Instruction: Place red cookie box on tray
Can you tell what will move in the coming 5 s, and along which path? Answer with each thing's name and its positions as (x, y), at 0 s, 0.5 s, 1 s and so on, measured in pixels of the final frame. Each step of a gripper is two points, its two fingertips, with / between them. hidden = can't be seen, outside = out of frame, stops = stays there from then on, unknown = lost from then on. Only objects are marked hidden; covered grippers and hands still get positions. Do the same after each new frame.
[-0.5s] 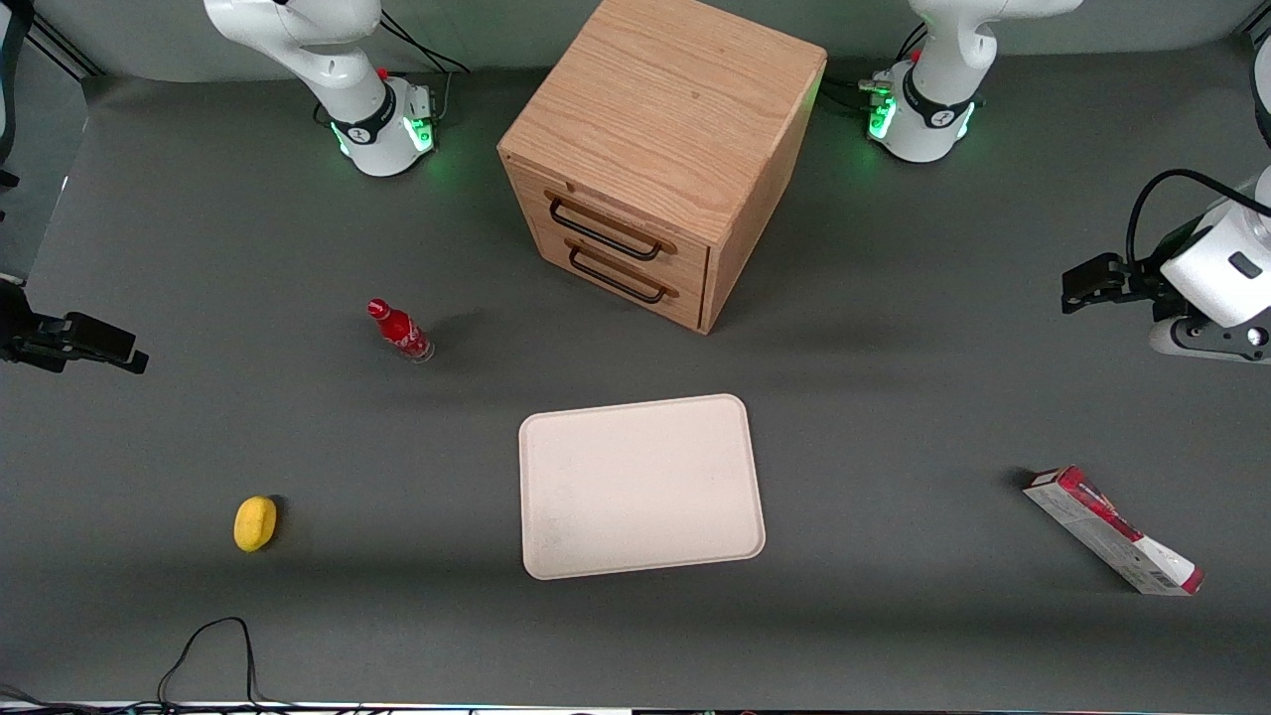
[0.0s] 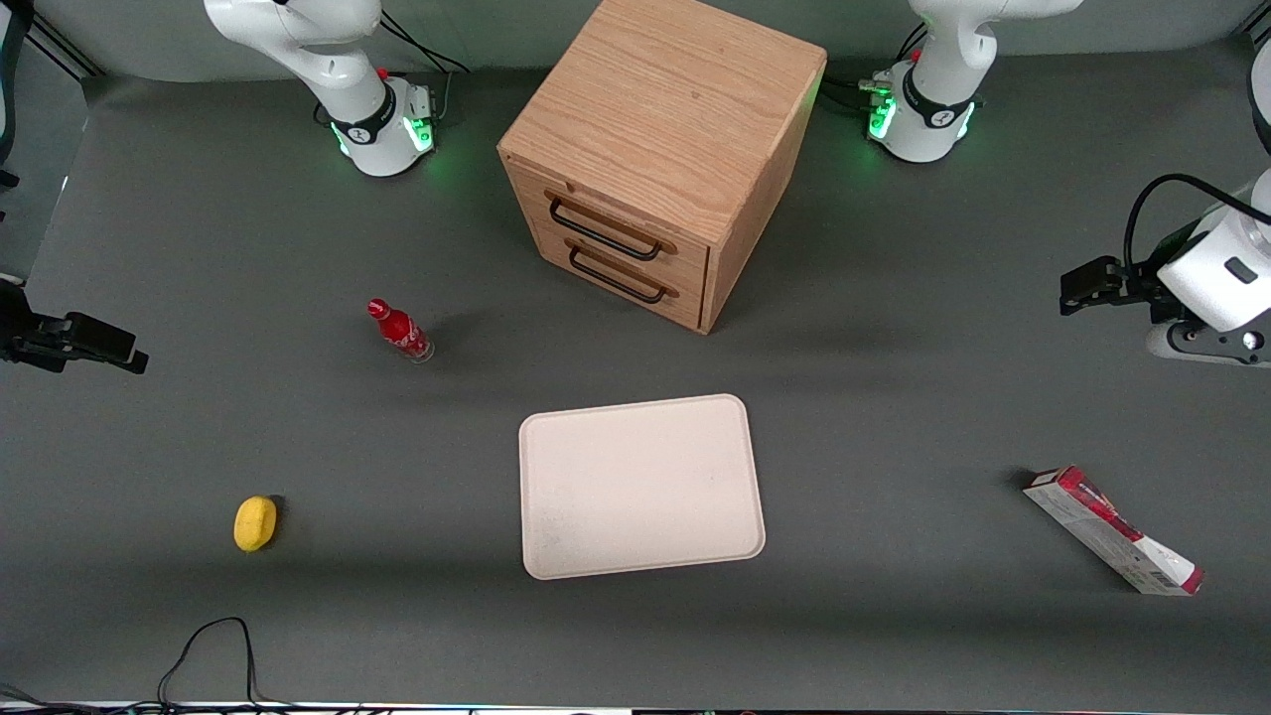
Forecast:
red and white cookie box: (1112, 530) (1112, 530) (1112, 530) (1112, 530) (1112, 530) (1112, 530) (1112, 530) (1116, 529) (1160, 526) (1255, 469) (1177, 421)
gripper: (1066, 309)/(1149, 317) (1154, 388)/(1237, 385) (1228, 470)/outside (1221, 495)/outside (1169, 528)/(1205, 478) (1121, 549)/(1149, 501) (1101, 547)/(1130, 506) (1109, 530)/(1114, 524) (1150, 526)/(1151, 525) outside (1237, 431)/(1239, 429)

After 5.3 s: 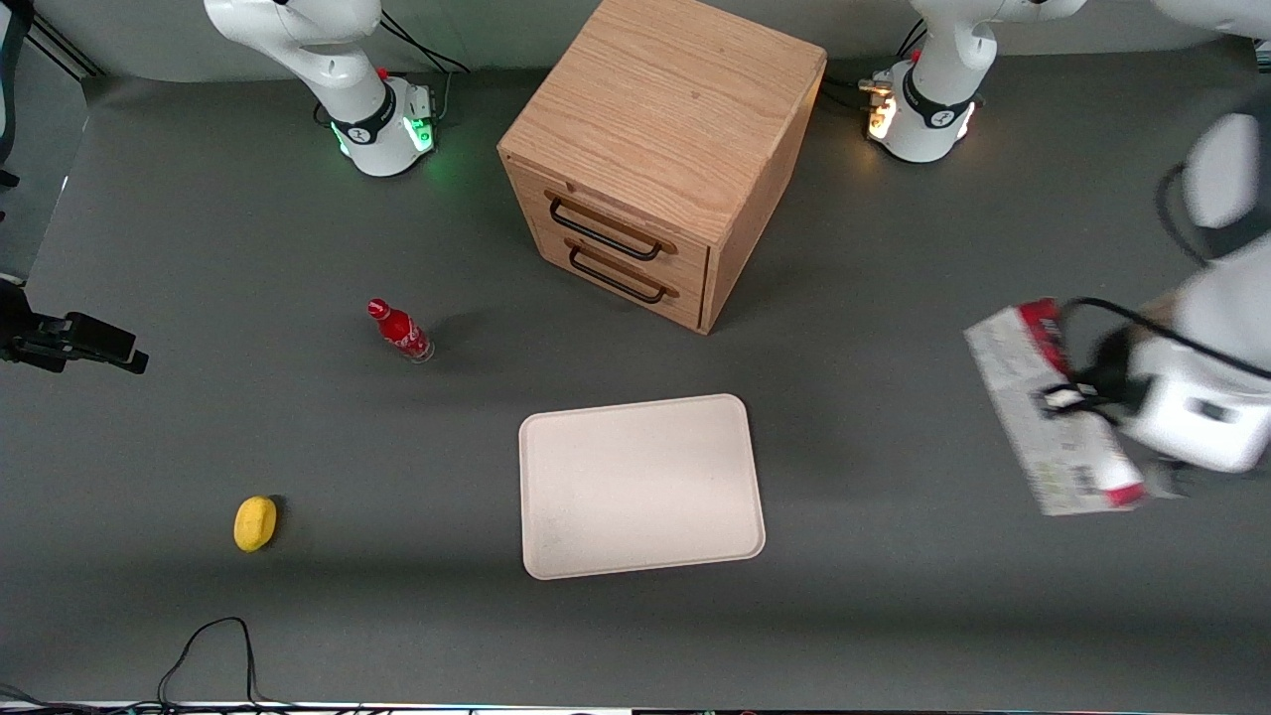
red and white cookie box: (1055, 407) (814, 381) (778, 426) (745, 465) (735, 463) stops
gripper: (1044, 405)/(1047, 404) (810, 375)/(812, 375) (769, 420)/(771, 419) (741, 465)/(743, 464) (731, 466)/(733, 465) (724, 460)/(726, 460) (713, 466)/(746, 461) (728, 417)/(797, 406) (852, 339)/(935, 322) (1028, 347)/(1112, 337) (1070, 346)/(1155, 339)

